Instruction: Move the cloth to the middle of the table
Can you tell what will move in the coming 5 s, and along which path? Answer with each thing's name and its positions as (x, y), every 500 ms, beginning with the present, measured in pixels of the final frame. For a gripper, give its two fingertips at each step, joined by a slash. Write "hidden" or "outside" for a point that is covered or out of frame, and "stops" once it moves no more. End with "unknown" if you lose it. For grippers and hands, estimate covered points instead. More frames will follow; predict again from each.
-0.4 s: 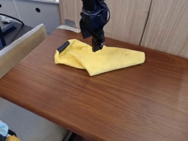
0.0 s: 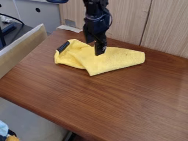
yellow cloth: (98, 57) (98, 57) (98, 57) (97, 57) (97, 57) (98, 56) (98, 59) (101, 65) (104, 74) stops
black robot gripper: (99, 54)/(89, 42) (104, 54)/(97, 44) (109, 53)/(104, 46) (111, 53)/(107, 49) (110, 54)/(108, 52) (110, 51)/(108, 49) (111, 57)/(108, 56) (110, 77)/(107, 75) (107, 95)/(105, 92) (107, 99)/(105, 94) (107, 102)/(102, 88)

